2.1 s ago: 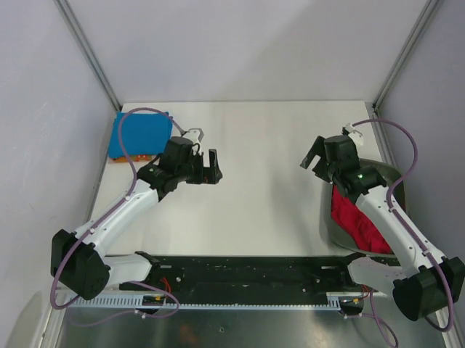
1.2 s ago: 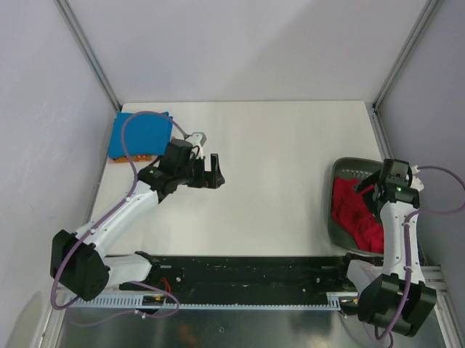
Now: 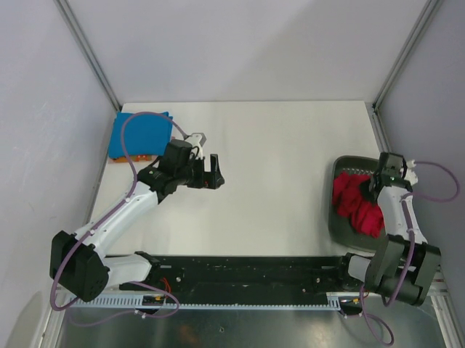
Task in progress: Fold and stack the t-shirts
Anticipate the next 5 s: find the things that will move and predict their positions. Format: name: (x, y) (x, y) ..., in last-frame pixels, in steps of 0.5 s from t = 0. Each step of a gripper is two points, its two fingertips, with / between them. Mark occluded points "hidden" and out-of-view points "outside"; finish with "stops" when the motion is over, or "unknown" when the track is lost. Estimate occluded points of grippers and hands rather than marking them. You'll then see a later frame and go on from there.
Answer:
red t-shirt: (359, 203) (328, 148) (267, 145) (247, 165) (247, 165) (246, 164) (246, 164) (246, 164) (247, 163) (252, 162) (255, 162)
robot's left gripper: (201, 179)/(223, 180) (198, 177)/(220, 178) (197, 177)/(219, 179) (192, 187)/(214, 185) (190, 190)/(211, 186) (173, 188)/(193, 179) (172, 190)/(192, 181) (172, 191)/(191, 182) (175, 193)/(194, 184) (206, 199)/(223, 195) (228, 190)/(243, 186)
robot's right gripper: (363, 193)/(363, 193) (348, 106)/(348, 106) (259, 122)/(279, 130) (260, 159)/(278, 161) (244, 185)/(254, 182) (235, 191)/(243, 186) (236, 192)/(242, 187) (238, 186)/(238, 186) (232, 148)/(232, 148) (291, 147)/(291, 147) (291, 148)/(291, 148)

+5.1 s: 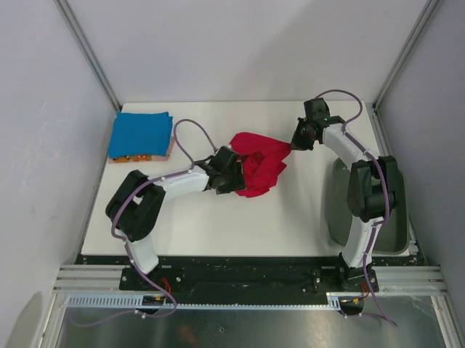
red t-shirt: (256, 162) (254, 162) (250, 160) (250, 159) (251, 159) (251, 159) (251, 159) (249, 158) (243, 160) stops
robot's left gripper: (231, 191)/(245, 188) (227, 184)/(227, 184) (173, 159)/(173, 159) (170, 155)/(183, 148) (174, 176)/(178, 173) (179, 166)/(184, 163) (180, 169)/(185, 166) (162, 161)/(162, 161) (158, 185)/(166, 180) (163, 196)/(171, 190) (164, 195)/(170, 189)
robot's right gripper: (291, 148)/(291, 148) (295, 147)/(295, 147) (318, 150)/(318, 150) (321, 153)/(321, 153) (319, 157)/(319, 157) (319, 157)/(319, 157) (318, 157)/(318, 157) (319, 156)/(319, 156) (316, 156)/(316, 156) (314, 159)/(314, 159) (313, 159)/(313, 159)

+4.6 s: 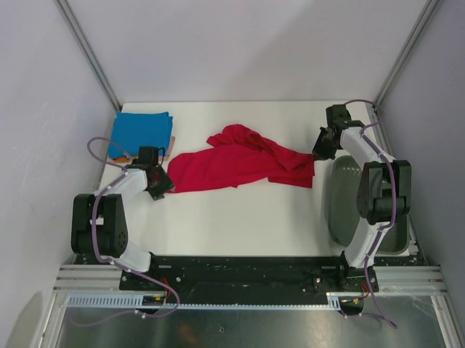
red t-shirt: (241, 161) (241, 161) (236, 156) (235, 149) (239, 142) (236, 118) (248, 99) (246, 133) (244, 147) stops
robot's left gripper: (164, 196)/(172, 190) (164, 193)/(169, 189) (163, 176)/(163, 176) (131, 116)/(131, 116) (118, 94)/(118, 94) (141, 44)/(141, 44) (124, 56)/(124, 56) (159, 164)/(159, 164) (159, 169)/(159, 169) stops
robot's right gripper: (314, 159)/(314, 159) (313, 159)/(313, 159) (310, 163)/(310, 163) (332, 116)/(332, 116) (356, 87)/(356, 87) (336, 52)/(336, 52) (347, 70)/(347, 70) (311, 160)/(319, 167) (287, 186)/(297, 190) (289, 204)/(299, 206) (290, 207)/(296, 208)

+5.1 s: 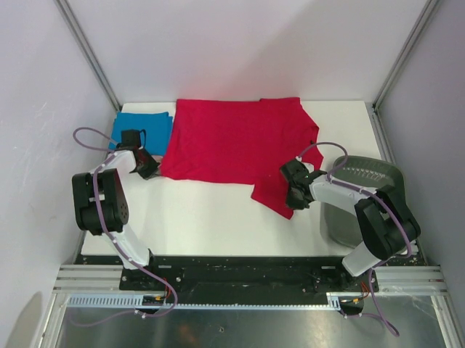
red t-shirt: (244, 147) (245, 156) (245, 168) (245, 170) (244, 169) (244, 165) (243, 160) (243, 157) stops
robot's left gripper: (159, 174)/(159, 174) (157, 189)/(157, 189) (156, 204)/(156, 204) (156, 205)/(156, 205) (155, 206)/(155, 206) (165, 181)/(165, 181) (165, 172)/(165, 172) (163, 169)/(163, 169) (160, 170)/(160, 170) (160, 163)/(160, 163) (162, 164)/(162, 164)
robot's right gripper: (292, 208)/(293, 208) (300, 214)/(300, 214) (300, 233)/(300, 233) (301, 232)/(301, 232) (301, 228)/(301, 228) (299, 187)/(299, 187) (304, 171)/(304, 171) (308, 168)/(308, 168) (309, 170)/(309, 170) (309, 170)/(309, 170) (306, 159)/(306, 159)

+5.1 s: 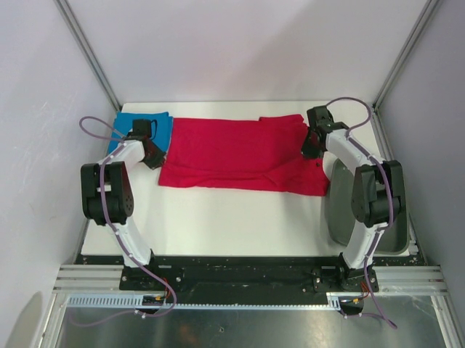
grey-green plastic basket: (368, 204) (368, 204) (368, 204) (368, 204) (368, 204) (369, 205) (373, 207) (381, 209) stops
robot's left gripper: (162, 164)/(162, 164) (162, 164)/(162, 164) (161, 164)/(161, 164) (162, 161)/(162, 161) (159, 161)/(166, 154) (158, 171)/(165, 164) (159, 180)/(166, 174) (159, 184)/(166, 177) (160, 183)/(166, 177) (160, 185)/(166, 178) (158, 188)/(164, 181)
robot's right gripper: (306, 157)/(306, 157) (304, 156)/(304, 156) (306, 156)/(306, 156) (311, 164)/(311, 164) (306, 161)/(314, 164) (306, 173)/(314, 177) (320, 189)/(327, 194) (325, 189)/(335, 196) (318, 188)/(328, 193) (321, 190)/(329, 194) (323, 191)/(325, 191)

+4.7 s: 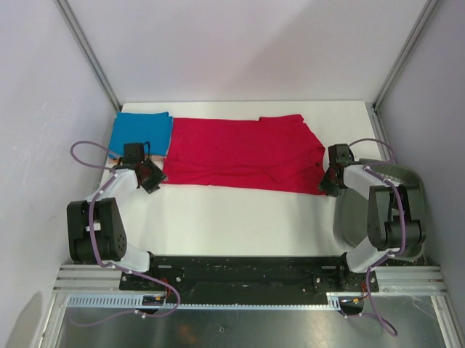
red t-shirt: (243, 154) (243, 154) (243, 154) (243, 154) (243, 154) (243, 154) (240, 163) (237, 177) (237, 188) (238, 193) (238, 193)
robot's left gripper: (159, 187)/(166, 180) (159, 190)/(164, 184) (160, 185)/(165, 179) (157, 180)/(162, 174) (159, 185)/(164, 179) (164, 180)/(164, 180) (153, 188)/(153, 188) (146, 214)/(146, 214) (146, 222)/(146, 222) (139, 219)/(146, 211) (145, 208)/(151, 202)
robot's right gripper: (322, 191)/(327, 194) (323, 190)/(323, 190) (322, 188)/(322, 189) (321, 190)/(321, 190) (321, 190)/(321, 190) (321, 191)/(321, 191) (321, 194)/(321, 194) (317, 211)/(317, 211) (321, 224)/(321, 224) (314, 220)/(325, 228) (290, 209)/(301, 213)

